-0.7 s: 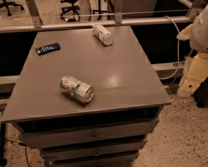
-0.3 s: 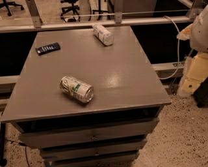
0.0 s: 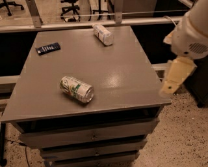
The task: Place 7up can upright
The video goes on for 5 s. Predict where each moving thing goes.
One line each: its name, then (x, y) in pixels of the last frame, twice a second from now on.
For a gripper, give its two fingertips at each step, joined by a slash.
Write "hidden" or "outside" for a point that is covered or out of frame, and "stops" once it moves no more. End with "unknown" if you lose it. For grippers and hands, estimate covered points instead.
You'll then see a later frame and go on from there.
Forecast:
green and white 7up can: (77, 89) (77, 89) (77, 89) (77, 89) (77, 89) (77, 89) (78, 87) (78, 81) (79, 65) (82, 51) (88, 49)
robot gripper with yellow fingers: (163, 94)/(164, 41) (122, 96)/(130, 48) (96, 97)/(108, 52) (77, 97)/(92, 56) (68, 97)/(84, 61) (64, 98)/(81, 68) (66, 95)/(79, 75) (69, 89)/(79, 76) (69, 71)/(79, 58) (71, 55)/(80, 41) (78, 52)/(86, 38)

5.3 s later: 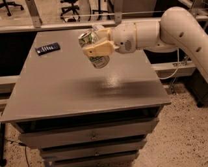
green and white 7up can: (94, 49) (94, 48) (96, 50) (96, 54) (91, 60) (85, 66) (86, 73) (91, 78) (95, 81) (97, 80) (97, 80)
robot gripper with yellow fingers: (85, 52)/(91, 36) (85, 52)/(91, 36) (87, 53)/(92, 38) (88, 58)/(93, 43) (83, 63)/(87, 48) (78, 70)/(82, 54) (79, 77)/(83, 61) (83, 82)/(88, 66) (88, 85)/(93, 69) (92, 92)/(98, 67) (107, 95)/(110, 58)

